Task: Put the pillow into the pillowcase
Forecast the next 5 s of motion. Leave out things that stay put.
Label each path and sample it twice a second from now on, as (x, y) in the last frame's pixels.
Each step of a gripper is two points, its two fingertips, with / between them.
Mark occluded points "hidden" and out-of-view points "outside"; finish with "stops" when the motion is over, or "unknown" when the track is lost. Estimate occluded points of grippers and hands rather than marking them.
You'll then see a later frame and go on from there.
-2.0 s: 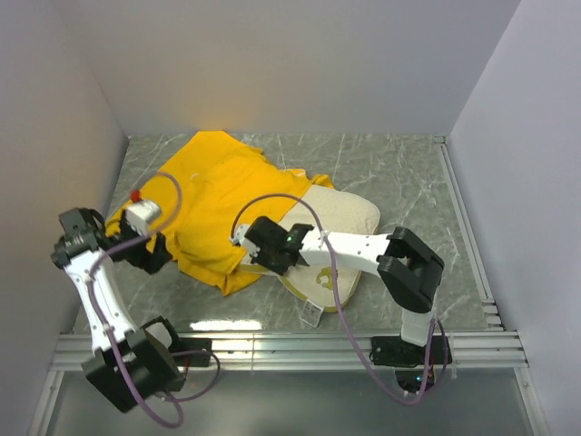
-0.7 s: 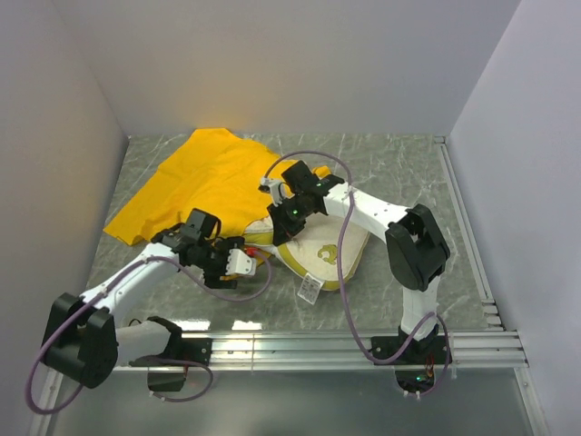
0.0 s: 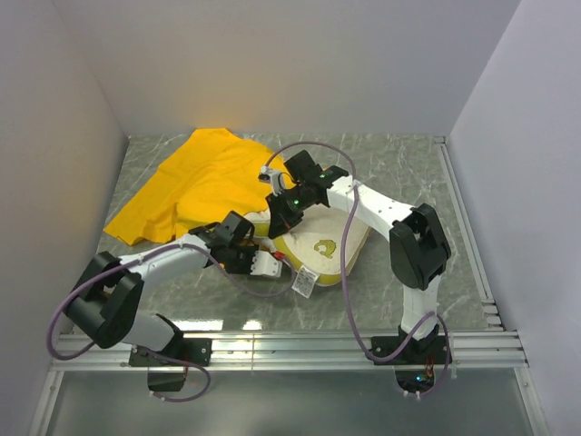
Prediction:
white pillow: (296, 220) (294, 218) (296, 236) (295, 240) (295, 240) (294, 243) (287, 246) (280, 241) (283, 237) (288, 245) (288, 247)
yellow pillowcase: (208, 189) (207, 195) (213, 205) (215, 211) (215, 212) (214, 212) (214, 210) (219, 201) (229, 191) (236, 196) (235, 197)
robot's left gripper: (249, 270)/(249, 270) (298, 300)/(298, 300) (292, 288)/(282, 317) (268, 176)/(282, 192) (305, 154)/(321, 167) (309, 180)/(323, 193) (321, 191)/(321, 191) (351, 180)/(351, 180) (359, 193)/(359, 193) (346, 184)/(361, 190) (295, 201)/(307, 218)
robot's right gripper: (270, 236)/(270, 236) (258, 236)/(258, 236) (257, 264)/(267, 260) (328, 202)/(345, 200) (340, 222)/(360, 222) (339, 224)/(360, 225) (343, 239)/(345, 239) (332, 226)/(332, 226) (332, 209)/(334, 210) (359, 224)/(382, 226) (353, 251)/(371, 259)

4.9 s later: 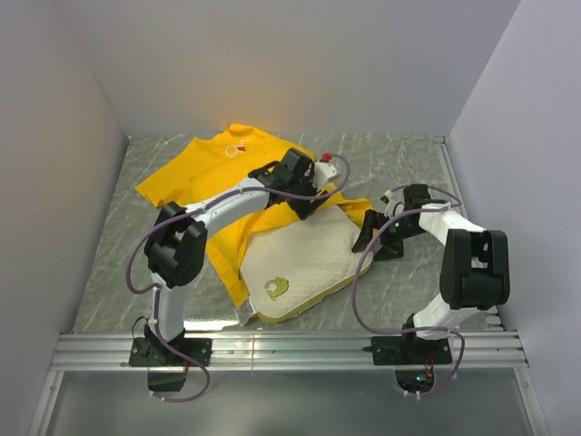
white pillow: (288, 247) (287, 248) (284, 255) (283, 255) (282, 254) (277, 250) (267, 243) (264, 240) (262, 238) (266, 227) (271, 215)
yellow pillowcase: (235, 197) (235, 197) (245, 207) (239, 206) (236, 206) (236, 207) (235, 208) (237, 208) (240, 208) (255, 201) (269, 193)
robot's left gripper: (301, 196)/(313, 213) (298, 212)/(298, 213) (334, 248)/(334, 248) (291, 226)/(299, 251) (332, 258)/(340, 291) (325, 276)/(325, 276) (304, 248)/(305, 249) (296, 227)/(296, 228) (297, 247)/(298, 248) (295, 254)/(295, 254) (286, 248)/(287, 248)
robot's right gripper: (353, 250)/(373, 258) (356, 249)/(356, 249) (349, 239)/(349, 239) (352, 235)/(366, 236) (363, 217)/(381, 221) (360, 216)/(377, 221) (334, 224)/(351, 227) (338, 236)/(340, 236) (352, 240)/(353, 240) (341, 220)/(365, 217) (331, 237)/(331, 237)

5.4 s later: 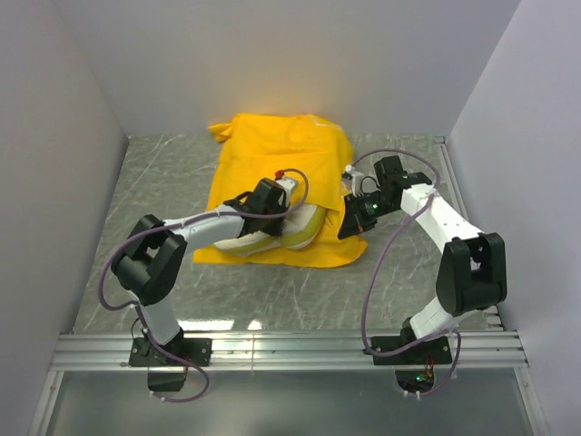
white pillow: (275, 204) (275, 212) (271, 232) (270, 216) (265, 203) (273, 206) (285, 212) (287, 212) stops
yellow pillowcase: (282, 186) (290, 200) (295, 221) (295, 207) (291, 199) (302, 205) (319, 214) (326, 213) (330, 212) stops
robot's left gripper: (279, 227)/(280, 228) (300, 245)/(301, 246) (243, 246)/(243, 247) (245, 230)/(249, 234) (218, 211)/(230, 217) (182, 208)/(202, 215) (221, 216)/(234, 215) (218, 209)/(236, 205) (219, 212)/(237, 204) (222, 210)/(237, 201) (252, 206)/(252, 206)
robot's right gripper: (339, 238)/(339, 238) (337, 249)/(337, 249) (298, 295)/(298, 295) (297, 292)/(298, 282) (325, 188)/(343, 180) (308, 190)/(320, 186) (297, 222)/(311, 218) (278, 180)/(295, 173) (258, 182)/(274, 176) (261, 181)/(261, 181) (231, 184)/(231, 184)

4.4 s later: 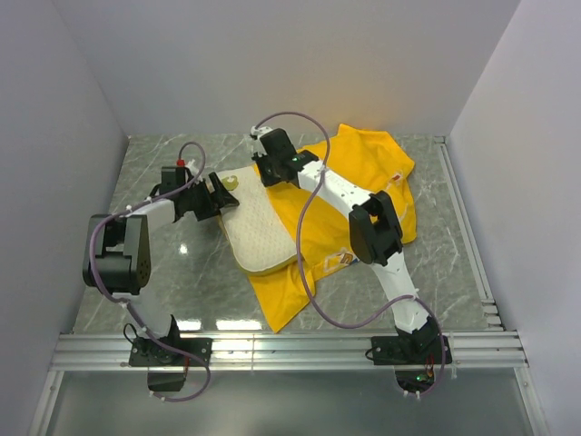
white pillow: (287, 211) (290, 212) (288, 208) (287, 206) (288, 208) (287, 209) (295, 234) (262, 218) (257, 214) (263, 213) (267, 221)
yellow pillowcase: (330, 212) (330, 211) (333, 202) (332, 198) (332, 197) (338, 200) (357, 255) (325, 225) (318, 217) (322, 215) (330, 225)
robot's left gripper: (221, 212)/(238, 202) (248, 203)/(248, 202) (236, 206)/(237, 204) (230, 219)/(244, 211) (246, 250)/(263, 238) (264, 239)/(265, 239) (265, 230)/(265, 230) (216, 232)/(216, 231) (218, 232)/(219, 231) (214, 227)/(227, 229) (231, 189)/(249, 200)
robot's right gripper: (262, 181)/(262, 181) (238, 185)/(238, 185) (233, 210)/(240, 207) (329, 215)/(347, 216) (312, 256)/(331, 259) (294, 270)/(294, 270) (252, 295)/(252, 295) (253, 251)/(259, 241) (319, 179)/(331, 177) (331, 223)/(344, 218) (333, 247)/(343, 240)

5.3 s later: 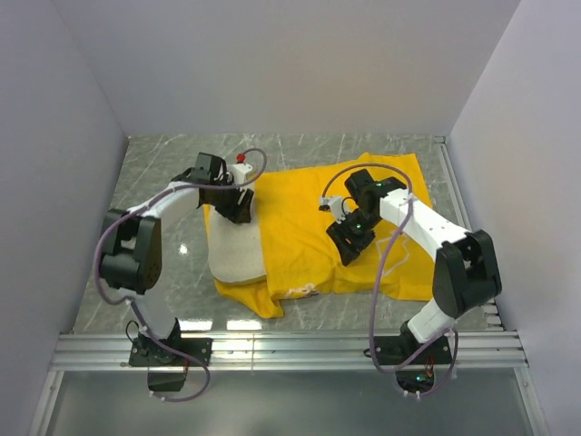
white pillow: (270, 227) (277, 242) (278, 251) (280, 253) (280, 253) (280, 251) (281, 252) (283, 265) (283, 269) (288, 266) (295, 262)
yellow pillowcase: (334, 233) (340, 245) (341, 255) (343, 258) (343, 258) (341, 257) (338, 261) (343, 273) (345, 275) (343, 268) (342, 258)
robot's left gripper: (239, 212)/(251, 222) (223, 199)/(239, 214) (236, 220)/(247, 234) (228, 212)/(246, 226) (223, 220)/(240, 231) (241, 224)/(241, 224) (245, 218)/(245, 218) (247, 232)/(247, 232) (246, 233)/(246, 233) (248, 230)/(248, 230) (257, 229)/(257, 229)
robot's right gripper: (343, 264)/(352, 255) (323, 193)/(336, 183) (326, 237)/(337, 231) (303, 177)/(317, 173) (302, 199)/(303, 199) (287, 195)/(287, 195) (282, 202)/(282, 202) (292, 178)/(312, 175) (294, 213)/(311, 210) (277, 203)/(277, 203) (272, 193)/(272, 193)

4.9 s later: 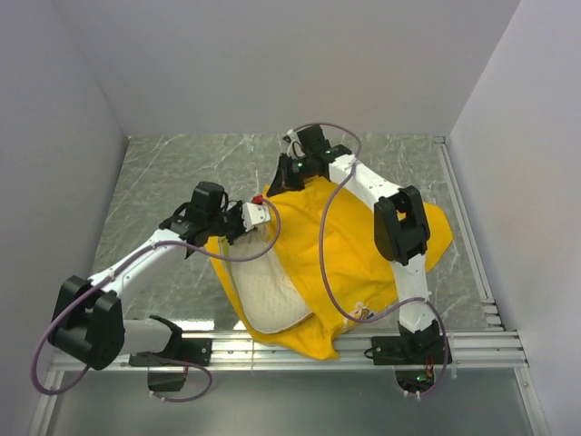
white pillow: (294, 262) (298, 262) (299, 259) (298, 251) (296, 241) (296, 241) (291, 242) (279, 235) (267, 229) (275, 213) (289, 199)
yellow pillowcase: (341, 259) (344, 255) (341, 249) (336, 238) (336, 228) (336, 229) (332, 231) (327, 233) (321, 234) (328, 218) (340, 205)
robot's left gripper: (257, 228)/(257, 228) (258, 233)/(258, 233) (258, 234)/(258, 234) (260, 231)/(260, 231) (231, 215)/(240, 230) (235, 221)/(242, 229) (252, 211)/(252, 211) (242, 208)/(251, 211) (236, 230)/(244, 252) (280, 223)/(281, 224) (270, 206)/(281, 217)
robot's right gripper: (267, 196)/(267, 196) (275, 196)/(278, 196) (270, 196)/(270, 196) (247, 190)/(259, 195) (307, 190)/(324, 186) (317, 205)/(317, 205) (278, 218)/(278, 218) (292, 225)/(292, 225) (284, 190)/(284, 190) (294, 196)/(305, 192) (342, 221)/(356, 217)

